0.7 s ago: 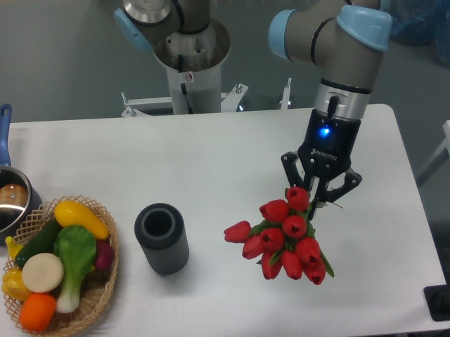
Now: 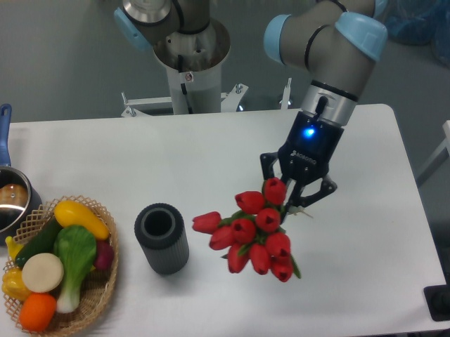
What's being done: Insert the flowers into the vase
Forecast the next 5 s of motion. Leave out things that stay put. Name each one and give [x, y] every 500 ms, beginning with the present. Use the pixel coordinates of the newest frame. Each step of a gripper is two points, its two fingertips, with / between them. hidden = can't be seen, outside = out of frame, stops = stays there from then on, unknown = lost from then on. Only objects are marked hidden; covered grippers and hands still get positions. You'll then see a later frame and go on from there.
red tulip bouquet: [254, 229] [211, 210] [167, 191] [131, 176] [117, 171] [103, 166] [108, 175] [112, 185] [116, 194] [122, 201] [127, 208]
gripper: [283, 221]/[275, 217] [222, 226]/[215, 221] [192, 215]/[186, 209] [151, 205]/[145, 199] [136, 193]/[132, 186] [128, 196]/[124, 189] [130, 201]/[126, 195] [132, 205]/[128, 198] [137, 212]/[132, 205] [144, 220]/[140, 214] [145, 221]/[140, 214]

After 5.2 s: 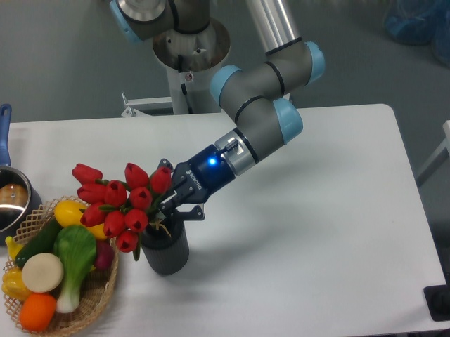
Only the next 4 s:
red tulip bouquet: [128, 209] [128, 210] [130, 212] [131, 213] [128, 216] [133, 218] [138, 216] stops
gripper: [144, 221]/[140, 214] [144, 222]/[140, 215] [147, 225]/[142, 217] [148, 225]/[143, 217] [150, 228]/[142, 215] [153, 231]/[142, 211] [187, 235]/[161, 200] [236, 239]/[206, 208] [309, 213]/[272, 192]

